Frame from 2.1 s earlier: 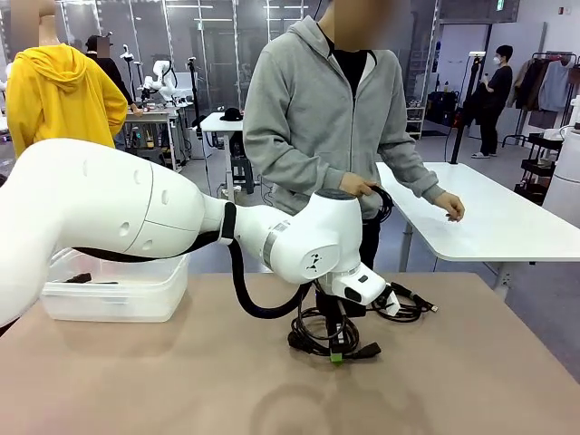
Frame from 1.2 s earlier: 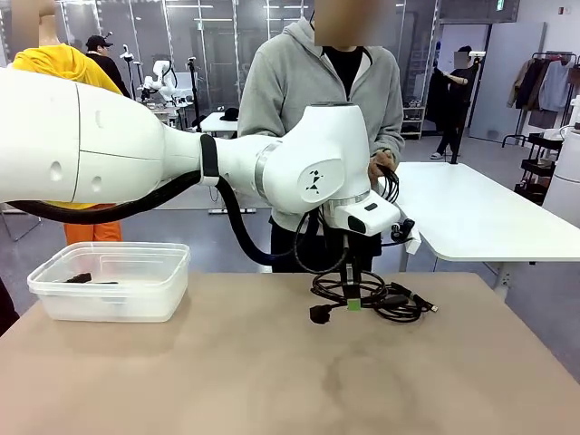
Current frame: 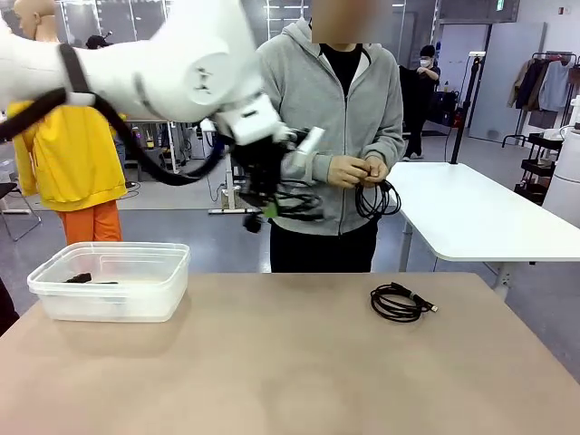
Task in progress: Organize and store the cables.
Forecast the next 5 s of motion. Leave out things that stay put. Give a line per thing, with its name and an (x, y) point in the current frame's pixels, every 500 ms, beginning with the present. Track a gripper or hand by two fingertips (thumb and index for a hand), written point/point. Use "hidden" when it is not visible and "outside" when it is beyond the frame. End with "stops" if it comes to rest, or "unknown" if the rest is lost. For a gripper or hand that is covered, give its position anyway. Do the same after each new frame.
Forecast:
coiled black power cord: (287, 203) (214, 202) (178, 209) (168, 207) (126, 209) (86, 219) (88, 238) (91, 255) (98, 269) (103, 281) (103, 281)
coiled black USB cable: (377, 198) (375, 193) (366, 184) (351, 179) (356, 180) (364, 184) (362, 187) (360, 189) (360, 194) stops
hand on the left: (369, 167)/(366, 176) (366, 163)/(366, 171) (360, 163)/(358, 173) (358, 159)/(355, 168) (358, 158)/(356, 167) (360, 161)/(357, 169) (363, 163)/(360, 171) (362, 164)/(360, 172) (361, 167)/(358, 176) stops
robot's left gripper: (281, 217)/(284, 211) (180, 213)/(185, 207) (161, 224)/(166, 218) (155, 220)/(160, 215) (86, 214)/(92, 209) (61, 228)/(67, 224) (67, 248)/(72, 243) (70, 261)/(75, 257) (65, 266)/(79, 250) (61, 266)/(80, 246) (58, 266)/(80, 243)

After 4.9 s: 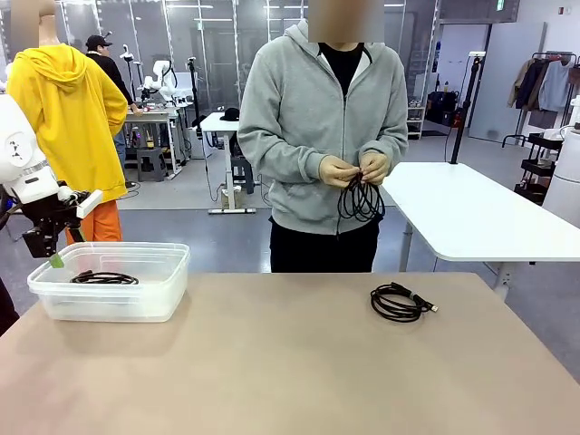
coiled black USB cable: (361, 198) (349, 198) (358, 194) (362, 187) (362, 179) (360, 178) (366, 179) (377, 181) (374, 192) (357, 213) (340, 233)
hand on the left: (360, 169)/(357, 177) (353, 169)/(352, 176) (356, 165)/(354, 171) (359, 159)/(359, 165) (366, 153)/(360, 160) (370, 163)/(367, 173) (371, 174)/(371, 184) (376, 176)/(377, 187) (369, 187)/(369, 201) (348, 213)/(344, 227) (326, 240)/(320, 252)
hand on the right: (363, 169)/(363, 179) (357, 169)/(358, 178) (359, 164)/(360, 171) (363, 158)/(365, 165) (368, 153)/(370, 160) (370, 158)/(371, 166) (377, 171)/(375, 181) (386, 176)/(386, 186) (383, 188)/(386, 198) (372, 206)/(370, 214) (361, 223)/(354, 231)
robot's left gripper: (58, 266)/(80, 242) (59, 266)/(81, 243) (59, 266)/(81, 243) (60, 250)/(81, 226) (55, 227)/(70, 202) (28, 222)/(24, 200) (21, 230)/(12, 207) (25, 252)/(21, 219) stops
robot's right gripper: outside outside outside outside outside outside outside outside outside (509, 232)/(488, 248) (504, 214)/(480, 226)

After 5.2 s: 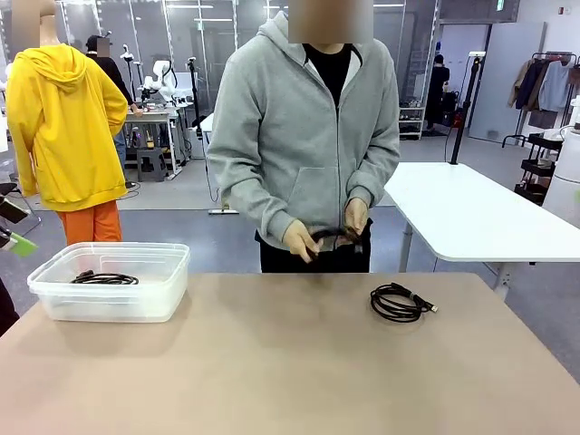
coiled black USB cable: (333, 241) (407, 343) (424, 366) stops
hand on the left: (318, 250)/(310, 262) (382, 325)/(377, 345) (363, 315)/(360, 340) (316, 250)/(309, 256) (299, 249)/(293, 256) (282, 247)/(277, 255) (265, 247)/(262, 255) (250, 249)/(246, 256) (235, 251)/(231, 258) (226, 252)/(222, 259) (239, 251)/(236, 259)
hand on the right: (357, 230)/(348, 237) (368, 227)/(360, 235) (366, 227)/(364, 234) (373, 239)/(374, 246) (371, 247)/(371, 254) (369, 255)/(369, 263) (365, 260)/(365, 269) (353, 258)/(353, 266) (340, 255)/(340, 263) (331, 253)/(332, 260) (339, 255)/(339, 263)
robot's right gripper: outside/(558, 202) outside outside outside (569, 226)/(540, 237) (548, 283)/(515, 296) (516, 306)/(484, 320) (516, 305)/(483, 318) (490, 336)/(459, 350) (481, 347)/(447, 358) (472, 353)/(438, 363)

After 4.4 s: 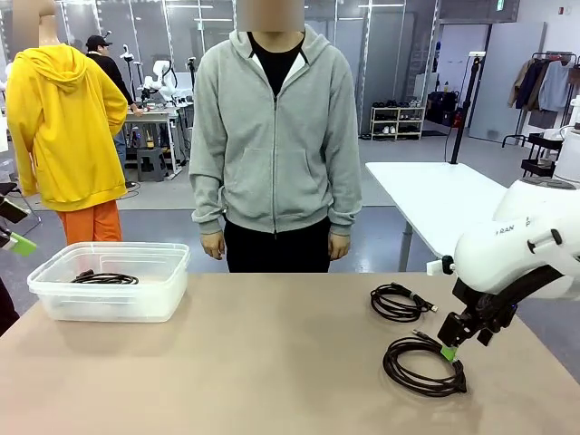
coiled black USB cable: (424, 366) (424, 366) (424, 366) (424, 365) (425, 364) (412, 333) (386, 303) (322, 309) (278, 337) (267, 361) (269, 366)
hand on the left: (223, 252)/(219, 259) (237, 252)/(233, 259) (250, 251)/(247, 259) (248, 250)/(245, 257) (243, 249)/(239, 255) (241, 250)/(237, 256) stops
hand on the right: (330, 253)/(331, 260) (337, 255)/(337, 262) (345, 256)/(344, 264) (341, 259)/(341, 266) (334, 261)/(335, 269) stops
robot's right gripper: (482, 346)/(449, 357) (473, 352)/(439, 362) (462, 361)/(439, 368) (458, 361)/(445, 364) (456, 361)/(450, 362) (453, 338)/(448, 339) (411, 284)/(407, 286) (332, 280)/(329, 284) (281, 311)/(279, 315) (270, 330)/(269, 334) (271, 337)/(270, 342)

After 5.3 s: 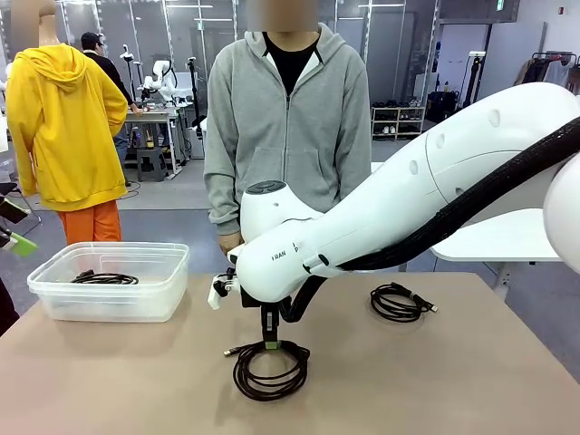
robot's left gripper: (29, 251)/(24, 219) (29, 251)/(24, 219) (36, 255)/(35, 221) (121, 259)/(125, 228) (193, 284)/(199, 254) (233, 318)/(238, 288) (233, 318)/(238, 288) (255, 334)/(260, 305) (272, 346)/(273, 318) (274, 356)/(275, 327) (279, 351)/(279, 336)
robot's right gripper: (271, 329)/(269, 351) (273, 321)/(270, 347) (288, 296)/(282, 326) (384, 268)/(372, 292) (476, 290)/(465, 316) (519, 285)/(511, 310) stops

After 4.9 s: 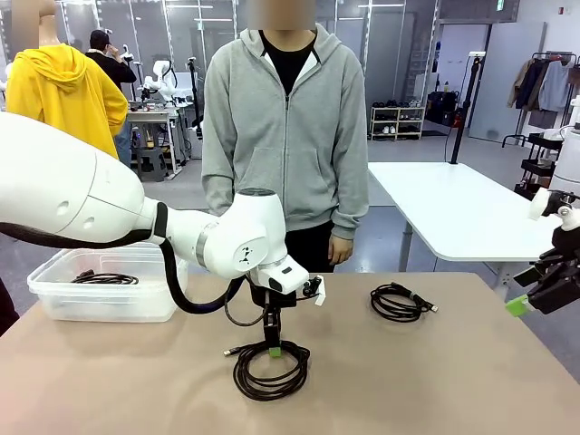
coiled black USB cable: (270, 370) (273, 366) (276, 362) (274, 345) (271, 330) (258, 323) (194, 288) (130, 253) (105, 248) (91, 250) (80, 253)
robot's left gripper: (277, 353)/(278, 335) (284, 346)/(284, 337) (284, 342)/(284, 339) (279, 311)/(279, 307) (279, 309)/(280, 306) (275, 303)/(276, 299) (229, 245)/(231, 242) (149, 230)/(152, 227) (101, 233)/(103, 229) (104, 235)/(106, 231) (95, 237)/(98, 234)

